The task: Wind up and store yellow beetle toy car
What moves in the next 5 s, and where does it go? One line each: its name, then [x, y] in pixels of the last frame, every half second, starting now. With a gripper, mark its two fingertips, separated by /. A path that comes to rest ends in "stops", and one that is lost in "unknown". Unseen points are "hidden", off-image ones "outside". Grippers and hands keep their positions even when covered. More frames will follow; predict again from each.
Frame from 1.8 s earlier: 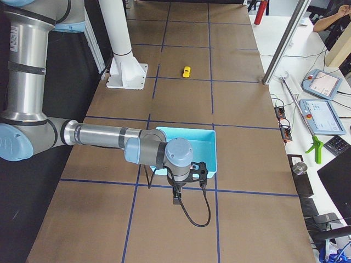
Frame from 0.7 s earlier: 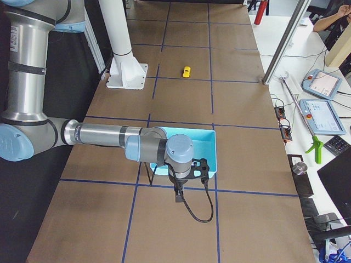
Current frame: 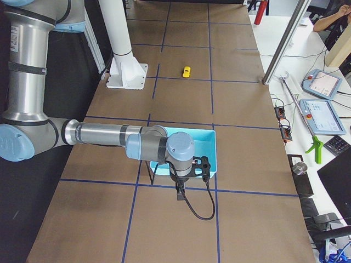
robot's left gripper: outside outside outside [202, 1]/[194, 7] [197, 19]/[187, 23] [188, 37]/[177, 37] [190, 51]/[178, 51] [192, 61]/[181, 60] [195, 64]/[183, 63] [197, 68]/[185, 68] [195, 71]/[183, 70]
robot's right gripper: [180, 175]/[180, 196] [181, 172]/[182, 192] [181, 170]/[182, 190] stops

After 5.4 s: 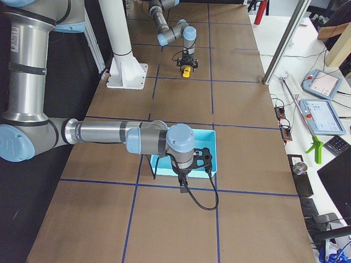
yellow beetle toy car: [186, 72] [186, 72] [186, 72] [187, 71] [188, 71] [189, 71] [189, 71] [189, 70] [189, 68] [190, 62] [191, 72]
robot's left gripper: [194, 72]/[183, 70] [194, 73]/[183, 72] [193, 74]/[183, 73] [191, 74]/[185, 74] [193, 73]/[186, 72] [195, 73]/[188, 72] [194, 74]/[188, 74] [193, 74]/[187, 74] [194, 73]/[187, 72] [195, 67]/[189, 66] [196, 57]/[189, 57]

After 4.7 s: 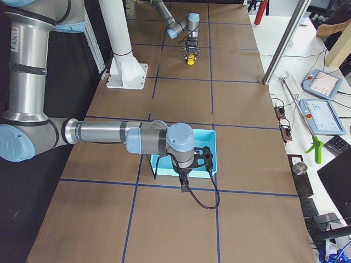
yellow beetle toy car: [191, 59] [190, 81] [190, 103] [190, 125] stops
robot's left gripper: [195, 63]/[189, 63] [199, 54]/[188, 53] [201, 49]/[191, 48] [205, 39]/[195, 38] [207, 30]/[197, 29] [206, 20]/[197, 21] [208, 6]/[202, 11] outside/[202, 4] outside outside outside
robot's right gripper: [183, 167]/[185, 188] [184, 167]/[186, 187] [184, 167]/[186, 187] [184, 167]/[186, 187] [184, 167]/[186, 188] [185, 163]/[189, 183] [190, 143]/[199, 159] [193, 120]/[206, 130] [186, 114]/[201, 118] [185, 121]/[199, 122] [185, 124]/[199, 124]

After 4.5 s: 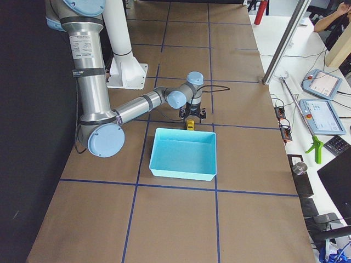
yellow beetle toy car: [190, 125] [190, 125] [190, 125] [192, 124] [195, 127] [190, 137] [185, 148] [184, 156] [182, 162] stops
robot's right gripper: [185, 121]/[199, 122] [185, 124]/[199, 125] [184, 125]/[198, 126] [189, 126]/[196, 126] [193, 117]/[200, 117] [187, 125]/[195, 125] [181, 149]/[189, 149] [181, 158]/[189, 158] [178, 159]/[186, 160] [178, 159]/[186, 160] [175, 157]/[189, 157]

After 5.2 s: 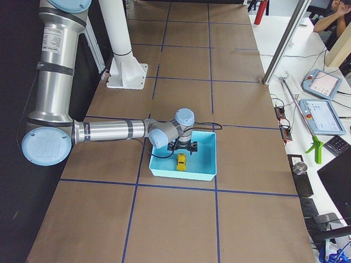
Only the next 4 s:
robot's right gripper: [174, 154]/[190, 155] [176, 153]/[193, 157] [179, 158]/[192, 172] [181, 165]/[183, 185] [186, 170]/[181, 189] [184, 171]/[178, 189] [180, 173]/[176, 192] [177, 176]/[175, 195] [178, 175]/[175, 194]

